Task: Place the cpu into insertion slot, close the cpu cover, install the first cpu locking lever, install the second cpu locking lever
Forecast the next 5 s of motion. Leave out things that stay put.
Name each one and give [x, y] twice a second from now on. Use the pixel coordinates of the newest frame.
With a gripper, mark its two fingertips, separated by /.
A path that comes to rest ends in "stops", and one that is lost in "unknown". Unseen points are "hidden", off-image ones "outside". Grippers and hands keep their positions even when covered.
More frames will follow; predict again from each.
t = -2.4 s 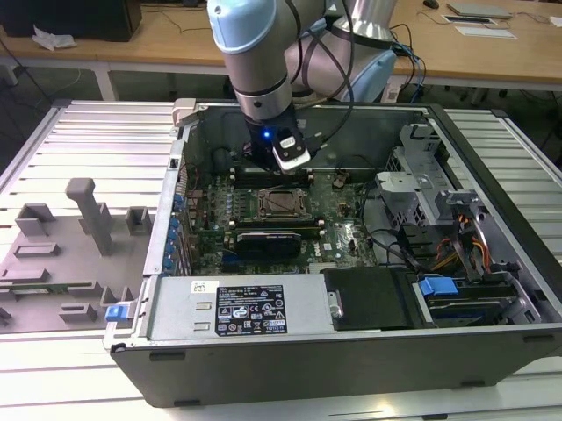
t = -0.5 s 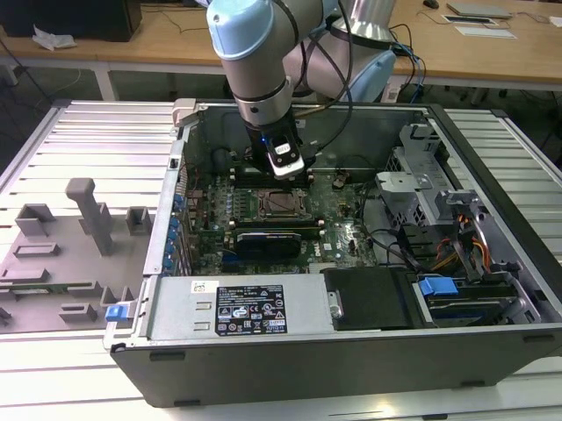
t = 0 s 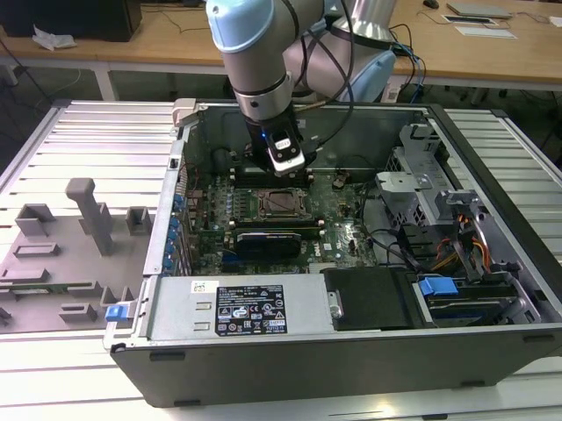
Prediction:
gripper: [289, 184]/[289, 184] [290, 184]/[290, 184] [290, 184]/[290, 184] [284, 186]/[284, 186] [283, 190]/[283, 190] [282, 194]/[282, 194] [283, 199]/[282, 199] [283, 201]/[283, 201] [282, 201]/[281, 201] [281, 200]/[281, 200] [282, 191]/[282, 191]

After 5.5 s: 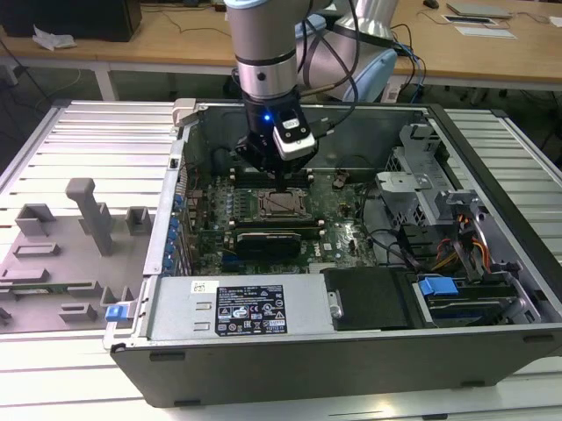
gripper: [283, 188]/[282, 188] [284, 188]/[284, 188] [284, 188]/[284, 188] [284, 188]/[284, 188] [285, 186]/[284, 186] [285, 182]/[285, 182] [283, 181]/[282, 181] [279, 181]/[279, 181] [280, 188]/[279, 188] [281, 198]/[280, 198] [280, 204]/[280, 204]

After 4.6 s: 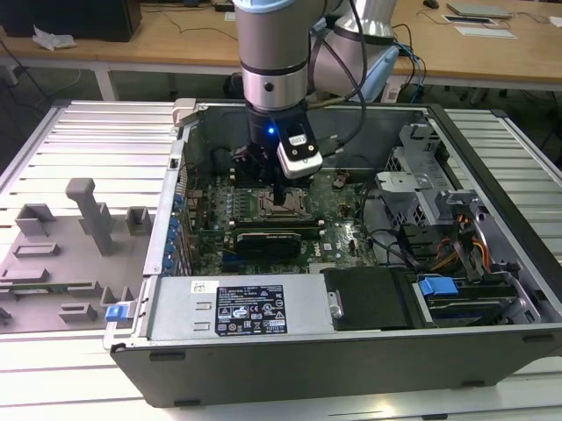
gripper: [281, 200]/[280, 200] [280, 205]/[280, 205] [280, 209]/[279, 209] [277, 213]/[276, 213] [269, 211]/[269, 211] [268, 213]/[268, 213] [266, 215]/[266, 215] [262, 215]/[262, 215] stops

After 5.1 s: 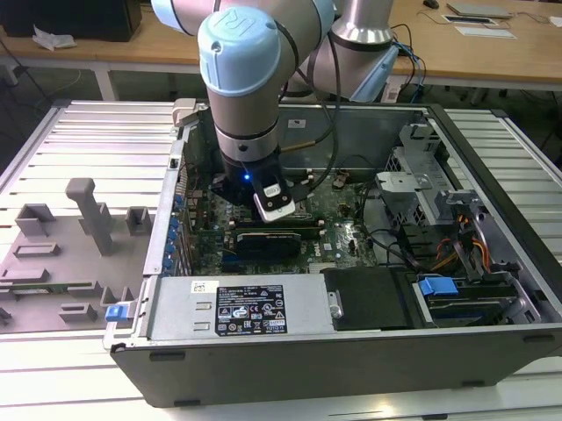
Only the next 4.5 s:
gripper: [258, 215]/[258, 215] [258, 215]/[258, 215] [258, 216]/[258, 216] [258, 211]/[258, 211] [259, 208]/[258, 208] [266, 210]/[266, 210] [277, 210]/[276, 210] [283, 205]/[282, 205] [283, 198]/[283, 197] [283, 195]/[283, 195]

